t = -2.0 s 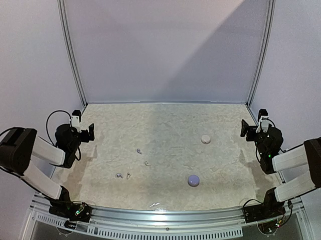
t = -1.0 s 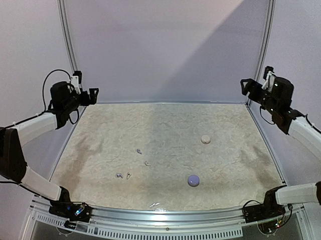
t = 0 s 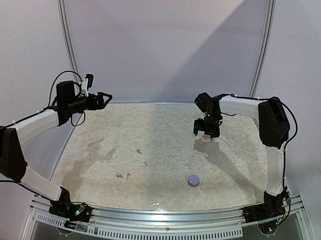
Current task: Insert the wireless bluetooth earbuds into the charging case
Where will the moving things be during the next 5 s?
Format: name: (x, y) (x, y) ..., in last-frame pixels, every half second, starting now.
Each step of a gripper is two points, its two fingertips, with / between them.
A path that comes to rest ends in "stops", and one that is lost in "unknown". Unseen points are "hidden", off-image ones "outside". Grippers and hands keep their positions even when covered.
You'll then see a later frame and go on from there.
robot's left gripper: (99, 98)/(112, 97) (99, 98)/(112, 97) (99, 97)/(112, 97) (100, 97)/(112, 97) (100, 96)/(112, 97) (100, 96)/(112, 97) (101, 97)/(112, 97) (100, 96)/(112, 98) (99, 96)/(111, 97) (99, 94)/(111, 96) (108, 75)/(118, 77)
robot's right gripper: (196, 134)/(211, 137) (200, 139)/(212, 141) (200, 138)/(210, 140) (201, 136)/(207, 136) (195, 136)/(207, 137) (194, 137)/(210, 139) (195, 140)/(212, 143) (196, 136)/(210, 139) (198, 139)/(207, 140) (198, 138)/(207, 138) (163, 91)/(173, 87)

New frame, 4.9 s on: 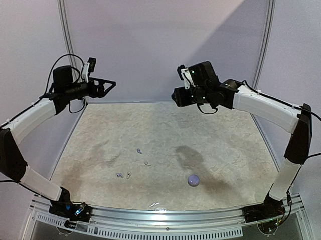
pale pink charging case: hidden (144, 69) (143, 67) (143, 64) (143, 65) (141, 75) (137, 85) (134, 91) (133, 92) (129, 90) (125, 88)
robot's left gripper: (105, 82)/(115, 84) (123, 58)/(128, 63) (134, 65)/(137, 70) (139, 63)/(141, 66) (141, 66)/(141, 67) (138, 73)/(139, 76) (134, 85)/(133, 89) (132, 89)/(130, 93) (132, 89)/(128, 99) (121, 94)/(120, 110) (126, 87)/(124, 100)
robot's right gripper: (173, 97)/(183, 95) (141, 82)/(151, 73) (136, 75)/(147, 65) (135, 71)/(145, 61) (136, 73)/(147, 63) (132, 91)/(148, 69) (138, 87)/(147, 71) (134, 94)/(138, 88) (135, 95)/(137, 91) (130, 89)/(132, 85) (126, 91)/(128, 87)

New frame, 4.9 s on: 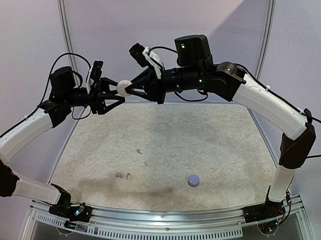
pale pink charging case: (125, 88) (124, 88) (125, 88) (126, 92) (127, 93) (117, 90) (108, 93) (104, 98) (104, 100) stops
robot's left gripper: (126, 88)/(124, 100) (126, 90)/(124, 97) (126, 91)/(125, 95) (127, 97)/(126, 101) (127, 99)/(126, 104) (120, 98)/(120, 101) (106, 100)/(108, 102) (104, 104)/(106, 106) (104, 106)/(106, 108) stops
robot's right gripper: (126, 91)/(129, 87) (126, 91)/(128, 86) (125, 93)/(131, 82) (126, 92)/(136, 78) (133, 81)/(144, 70) (141, 75)/(155, 69) (140, 132)/(153, 128) (133, 156)/(143, 150) (140, 162)/(146, 156) (144, 165)/(149, 161) (144, 164)/(147, 161)

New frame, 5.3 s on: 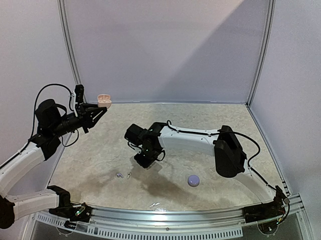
pale pink charging case: (104, 101) (104, 101) (102, 87) (102, 79) (104, 78) (107, 79) (108, 80) (108, 83) (108, 83) (107, 82) (107, 79)
white earbud: hidden hidden (139, 85) (121, 48) (106, 62) (105, 70) (109, 73) (109, 76) stops
robot's left gripper: (104, 107)/(106, 109) (104, 107)/(106, 109) (102, 93)/(104, 96) (104, 83)/(107, 87) (106, 82)/(109, 86) (109, 85)/(111, 90) (111, 84)/(112, 88) (112, 87)/(112, 92) (111, 86)/(112, 92) (112, 86)/(112, 91) (110, 82)/(111, 87)
robot's right gripper: (145, 163)/(147, 161) (145, 161)/(147, 159) (135, 88)/(138, 88) (121, 40)/(123, 40) (103, 58)/(105, 57) (102, 67)/(104, 65) (107, 66)/(110, 65) (107, 70)/(110, 68) (106, 73)/(108, 71) stops

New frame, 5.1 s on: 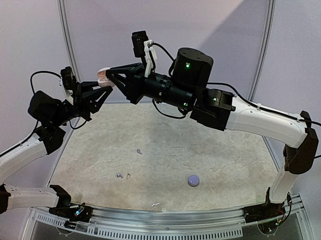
pale pink charging case: (106, 78) (104, 76) (100, 77) (91, 84) (87, 94) (82, 99) (80, 101) (81, 103) stops
white earbud: (108, 77) (107, 75) (104, 76) (94, 83) (90, 92) (85, 97) (82, 98) (84, 100) (85, 101) stops
robot's left gripper: (110, 82)/(111, 87) (110, 82)/(110, 86) (105, 80)/(106, 83) (92, 86)/(94, 88) (84, 102)/(87, 104) (87, 104)/(90, 106) (81, 107)/(84, 108) (83, 108)/(86, 109) stops
robot's right gripper: (108, 73)/(110, 72) (108, 74)/(119, 69) (122, 55)/(139, 51) (122, 104)/(138, 97) (120, 132)/(133, 124) (121, 153)/(134, 146) (124, 163)/(137, 160) (125, 170)/(136, 167) (126, 172)/(134, 169) (131, 174)/(136, 170) (132, 178)/(138, 173)

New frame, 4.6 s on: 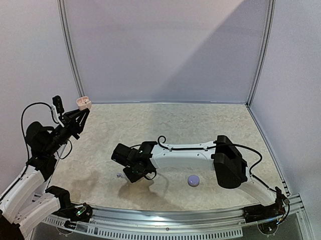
pale pink charging case: (84, 104) (83, 104) (83, 104) (83, 104) (84, 105) (84, 105) (84, 105) (85, 106) (97, 106) (101, 96) (104, 95)
white earbud: (87, 101) (86, 101) (86, 101) (86, 102) (87, 103) (87, 103) (87, 103) (88, 104) (101, 105) (105, 95) hidden
robot's left gripper: (86, 109)/(88, 110) (85, 109)/(88, 110) (85, 108)/(87, 110) (85, 109)/(87, 110) (85, 110)/(88, 111) (85, 110)/(88, 112) (85, 110)/(88, 112) (87, 111)/(89, 113) (99, 111)/(101, 114) (103, 100)/(107, 104) (106, 96)/(110, 100)
robot's right gripper: (134, 175)/(140, 171) (132, 179)/(138, 174) (140, 179)/(146, 174) (137, 180)/(144, 174) (131, 172)/(136, 167) (135, 178)/(139, 174) (137, 178)/(139, 175) (139, 173)/(140, 170) (139, 83)/(143, 82) (107, 62)/(111, 60) (92, 76)/(96, 74)

